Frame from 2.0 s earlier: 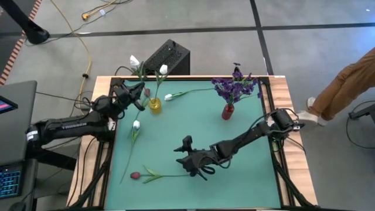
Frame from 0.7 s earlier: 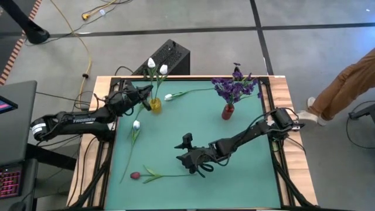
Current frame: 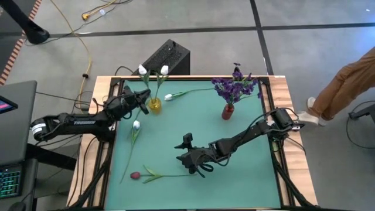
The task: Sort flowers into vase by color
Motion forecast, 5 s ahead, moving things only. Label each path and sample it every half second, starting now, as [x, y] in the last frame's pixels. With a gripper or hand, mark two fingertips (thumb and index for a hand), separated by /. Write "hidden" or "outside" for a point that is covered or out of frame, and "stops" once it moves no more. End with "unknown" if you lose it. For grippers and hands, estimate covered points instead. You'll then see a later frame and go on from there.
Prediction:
red tulip: [157, 175] [157, 175] [157, 175] [157, 175] [157, 175] [157, 175] [157, 175] [158, 175] [164, 171] [172, 158] [180, 146]
robot's left gripper: [150, 90]/[151, 90] [152, 93]/[155, 96] [150, 105]/[152, 110] [151, 121]/[153, 127] [152, 134]/[153, 140] [149, 146]/[150, 152] [154, 137]/[155, 143] [154, 127]/[156, 134] [155, 128]/[157, 135] [155, 127]/[157, 134] [161, 137]/[161, 145]
robot's right gripper: [177, 157]/[175, 147] [177, 160]/[176, 150] [178, 165]/[177, 155] [177, 171]/[177, 159] [176, 171]/[176, 160] [176, 176]/[175, 165] [168, 181]/[168, 170] [169, 177]/[170, 172] [175, 172]/[175, 172] [185, 164]/[185, 164] [184, 149]/[184, 148]

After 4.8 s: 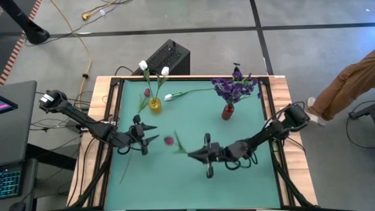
red tulip: [184, 150] [175, 139] [172, 137] [172, 137] [173, 135] [177, 139] [179, 141] [179, 140] [186, 134] [234, 118] [239, 108]
robot's left gripper: [158, 128]/[160, 135] [163, 133]/[163, 141] [176, 132]/[177, 141] [177, 133]/[178, 138] [178, 136]/[178, 136] [179, 141]/[179, 141] [179, 141]/[179, 141] [179, 141]/[179, 144] [168, 132]/[169, 143] [162, 132]/[163, 142] [162, 132]/[163, 142]
robot's right gripper: [188, 154]/[188, 154] [180, 144]/[180, 143] [178, 139]/[178, 139] [178, 138]/[178, 138] [176, 141]/[177, 136] [175, 147]/[176, 137] [176, 145]/[177, 139] [176, 142]/[176, 142] [185, 136]/[185, 136] [225, 119]/[225, 119] [238, 105]/[238, 105]

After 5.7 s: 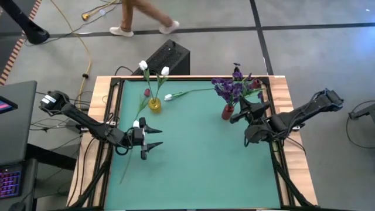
red tulip: [247, 94] [249, 93] [250, 92] [250, 91] [248, 91] [243, 93] [239, 94] [237, 94] [236, 95] [236, 95] [235, 98]
robot's right gripper: [240, 96]/[240, 96] [240, 96]/[241, 96] [241, 94]/[241, 94] [241, 93]/[241, 93] [241, 92]/[241, 92] [235, 95]/[235, 95] [233, 98]/[233, 97] [233, 100]/[233, 99] [232, 101]/[232, 101] [233, 103]/[233, 103] [232, 104]/[233, 104]

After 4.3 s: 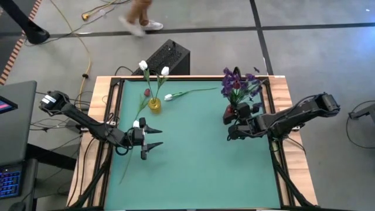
red tulip: [236, 95] [236, 96] [234, 101] [233, 102] [232, 102] [232, 102] [232, 103] [233, 104] [234, 106] [232, 107] [231, 107]
purple flower bunch: [240, 88] [240, 88] [237, 92] [234, 94] [233, 95] [233, 95] [234, 95] [235, 97] [236, 98] stops
hand on the left: outside outside outside [241, 6]/[243, 9] [242, 13]/[243, 16] [242, 24]/[244, 27] [243, 30]/[245, 34] stops
hand on the right: outside outside outside [248, 20]/[246, 25] [250, 29]/[248, 34] [254, 45]/[251, 48] [256, 54]/[254, 58] stops
robot's right gripper: [233, 102]/[233, 102] [232, 104]/[233, 104] [229, 105]/[232, 103] [226, 106]/[233, 102] [227, 106]/[233, 103] [226, 106]/[233, 103] [227, 106]/[232, 104] [227, 108]/[232, 105] [228, 108]/[232, 105] stops

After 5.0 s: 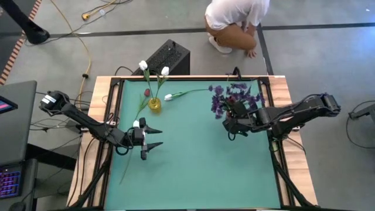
hand on the left: [243, 29]/[245, 32] [261, 23]/[262, 28] [262, 21]/[263, 26] [260, 21]/[261, 26] [262, 19]/[263, 23] [264, 16]/[265, 20] [264, 15]/[266, 19] [268, 13]/[271, 17] [269, 11]/[271, 14] stops
hand on the right: [257, 54]/[255, 57] [263, 37]/[261, 41] [264, 25]/[263, 29] [262, 25]/[261, 29] [266, 25]/[264, 29] [268, 25]/[266, 29] [269, 24]/[268, 28] [270, 19]/[272, 23] [272, 15]/[274, 17] stops
robot's left gripper: [163, 133]/[163, 142] [162, 133]/[163, 142] [163, 133]/[163, 142] [163, 133]/[163, 142] [166, 136]/[165, 147] [178, 142]/[178, 152] [203, 141]/[203, 151] [224, 121]/[227, 131] [227, 109]/[233, 121] [233, 105]/[239, 118] [234, 107]/[239, 119]
robot's right gripper: [230, 109]/[232, 109] [232, 111]/[236, 109] stops

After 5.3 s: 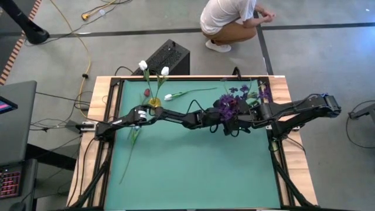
robot's left gripper: [234, 111]/[237, 118] [234, 113]/[236, 121] [234, 118]/[235, 126] [234, 118]/[235, 126] [233, 115]/[234, 126] [229, 114]/[231, 127] [226, 114]/[226, 128] [216, 120]/[215, 134] [197, 122]/[196, 138] [172, 128]/[171, 146] [122, 66]/[135, 76]
robot's right gripper: [232, 116]/[238, 112] [234, 117]/[240, 112] [242, 120]/[248, 114] [246, 119]/[252, 113] [251, 107]/[256, 101] [250, 108]/[255, 102] [250, 106]/[255, 100] [250, 106]/[255, 100] [249, 108]/[254, 101] [245, 106]/[250, 99] [245, 102]/[251, 95]

